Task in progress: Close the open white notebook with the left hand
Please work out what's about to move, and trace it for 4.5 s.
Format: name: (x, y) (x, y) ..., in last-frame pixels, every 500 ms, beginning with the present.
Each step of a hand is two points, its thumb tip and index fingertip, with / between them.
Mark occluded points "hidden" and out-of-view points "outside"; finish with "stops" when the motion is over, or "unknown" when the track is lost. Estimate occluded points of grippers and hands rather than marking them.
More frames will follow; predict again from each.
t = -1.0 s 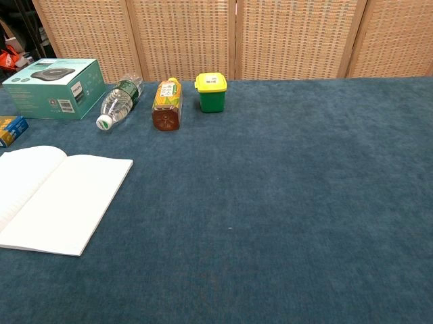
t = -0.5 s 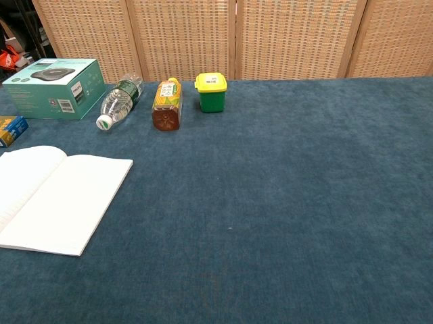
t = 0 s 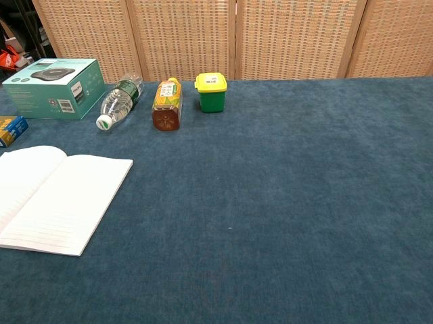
white notebook with yellow stripe: (37, 197) (37, 197) (37, 197) (36, 197) (36, 194) (37, 187) (43, 175) (65, 177) (89, 193) (89, 195)
left black robot hand: outside outside outside outside outside outside (0, 189)/(15, 141) (9, 203)/(52, 165) (15, 202)/(74, 161) (2, 169)/(50, 104)

